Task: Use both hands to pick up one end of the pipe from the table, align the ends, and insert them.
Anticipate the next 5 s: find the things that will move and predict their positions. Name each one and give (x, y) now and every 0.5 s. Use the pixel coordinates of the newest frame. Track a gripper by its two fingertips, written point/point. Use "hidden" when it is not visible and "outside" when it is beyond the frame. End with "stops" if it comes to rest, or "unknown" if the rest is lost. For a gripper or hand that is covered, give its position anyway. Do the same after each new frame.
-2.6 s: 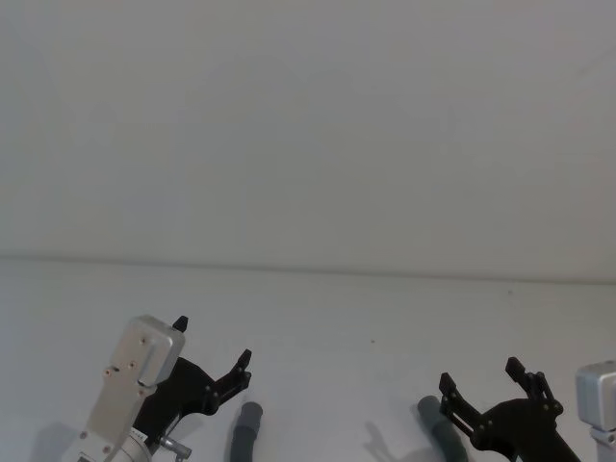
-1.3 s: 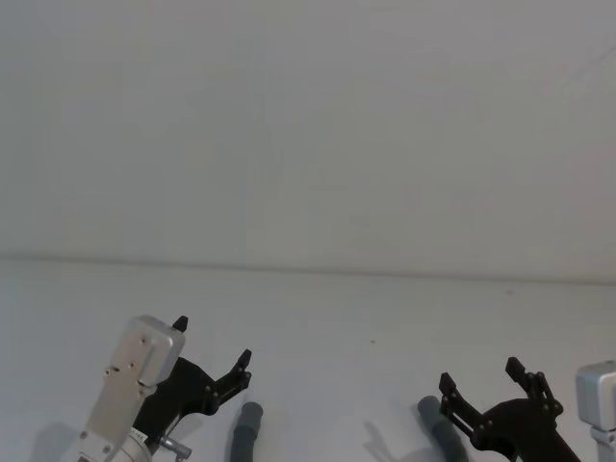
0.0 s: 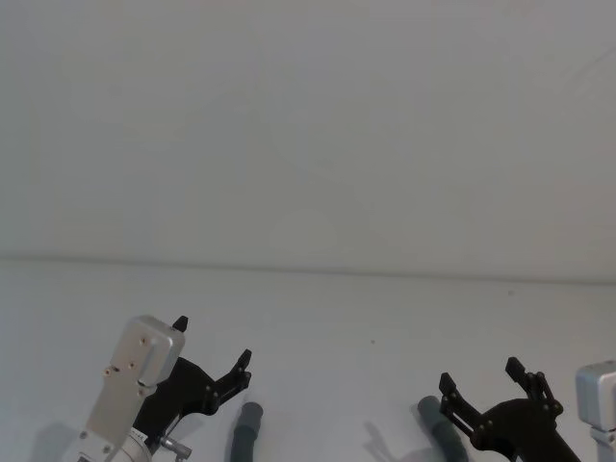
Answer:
robot's left gripper: (188, 320)/(249, 354) (189, 320)/(249, 354) (200, 341)/(260, 373) (198, 377)/(262, 403) (179, 379)/(243, 403) (179, 376)/(242, 398) (199, 382)/(258, 404) (214, 397)/(272, 420) (220, 403)/(277, 428) (222, 405)/(278, 432) (225, 409)/(281, 435)

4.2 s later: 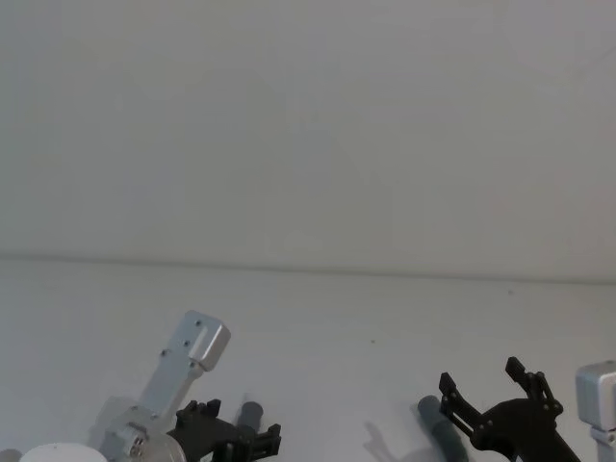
robot's left gripper: (221, 404)/(277, 430) (223, 407)/(279, 434) (225, 411)/(281, 436) (227, 415)/(283, 439) (227, 419)/(281, 441) (239, 425)/(268, 437) (244, 427)/(262, 435) stops
robot's right gripper: (441, 377)/(506, 360) (441, 377)/(506, 360) (441, 377)/(506, 360) (441, 377)/(506, 360) (441, 377)/(506, 360) (441, 377)/(506, 360) (441, 377)/(506, 360) (441, 377)/(506, 360) (441, 390)/(506, 372) (441, 435)/(506, 411) (437, 453)/(502, 428)

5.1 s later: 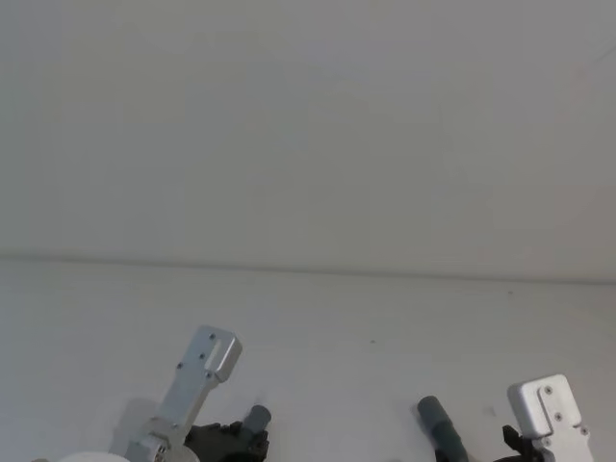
robot's right gripper: (436, 453)/(501, 428) (433, 451)/(497, 429) (429, 447)/(491, 425) (424, 451)/(486, 430) (420, 453)/(481, 434) (418, 453)/(480, 436) (418, 453)/(480, 438) (419, 455)/(481, 439) (430, 452)/(470, 442) (443, 450)/(459, 446) (444, 450)/(458, 446)

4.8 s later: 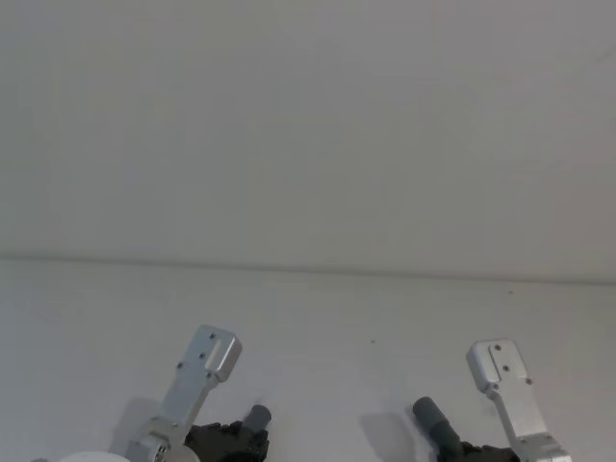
grey hose with white connector: (249, 430) (251, 429) (256, 425) (278, 410) (294, 409) (305, 418) (315, 427) (325, 435) (328, 435) (322, 428) (320, 430)
grey hose with open socket: (439, 430) (438, 429) (437, 423) (430, 404) (430, 409) (431, 422) (431, 430) (430, 438) (433, 438) stops
robot's left gripper: (244, 428)/(262, 435) (244, 428)/(262, 435) (249, 425)/(267, 433) (272, 405)/(290, 416) (292, 402)/(308, 417) (294, 413)/(307, 432) (303, 422)/(314, 443) (318, 429)/(327, 452) (324, 431)/(331, 455) (314, 422)/(322, 445) (314, 423)/(321, 447)
robot's right gripper: (444, 450)/(458, 446) (444, 450)/(458, 446) (441, 443)/(454, 439) (435, 423)/(448, 418) (435, 429)/(447, 421) (445, 454)/(455, 442) outside/(456, 457) outside/(460, 455) outside/(463, 449) stops

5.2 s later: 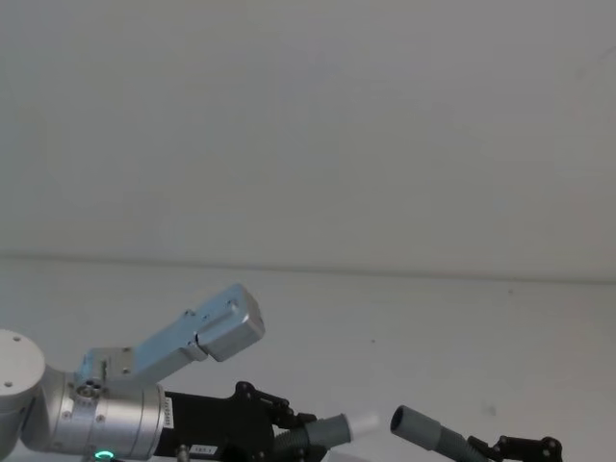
grey hose with white connector: (321, 434) (325, 439) (326, 442) (331, 450) (333, 452) (336, 451) (343, 451) (348, 454) (346, 458) (327, 460) (307, 457)
grey hose with open socket: (436, 437) (434, 442) (426, 448) (425, 448) (426, 447) (428, 445) (428, 445) (423, 453) (420, 455) stops
robot's left gripper: (316, 428)/(323, 452) (319, 433)/(324, 457) (320, 436)/(325, 459) (324, 447)/outside (327, 450)/outside (328, 448)/outside (332, 451)/outside (332, 457)/outside outside outside (296, 459)/outside
robot's right gripper: outside/(465, 447) outside/(465, 451) outside/(462, 459) outside/(458, 457) outside/(457, 456) outside/(461, 458) outside/(461, 460) outside stops

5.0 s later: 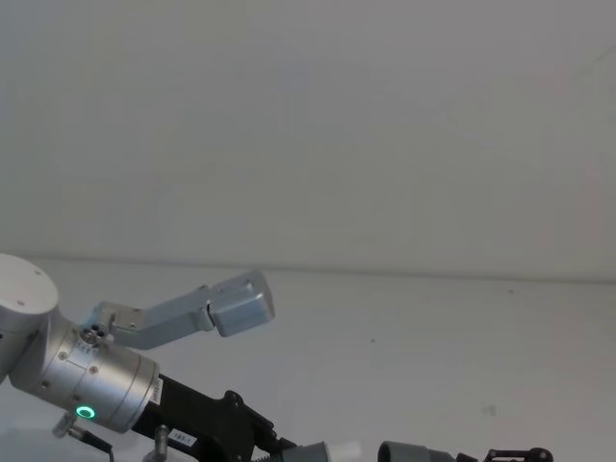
grey hose with white connector: (307, 457) (309, 456) (318, 459) (320, 460) (319, 459) (319, 457) (320, 453) stops
grey hose with open socket: (416, 456) (424, 449) (434, 438) (434, 443) (435, 443) (436, 444) (436, 448) (433, 442) stops
robot's left gripper: (296, 459)/outside (298, 457)/outside (304, 460)/outside (306, 460)/outside (305, 460)/outside (305, 458)/outside (306, 454)/outside stops
robot's right gripper: outside outside/(454, 452) (446, 456)/(452, 439) (445, 460)/(452, 444) (446, 460)/(452, 444) (446, 460)/(453, 444) outside/(453, 446) (443, 458)/(450, 442) stops

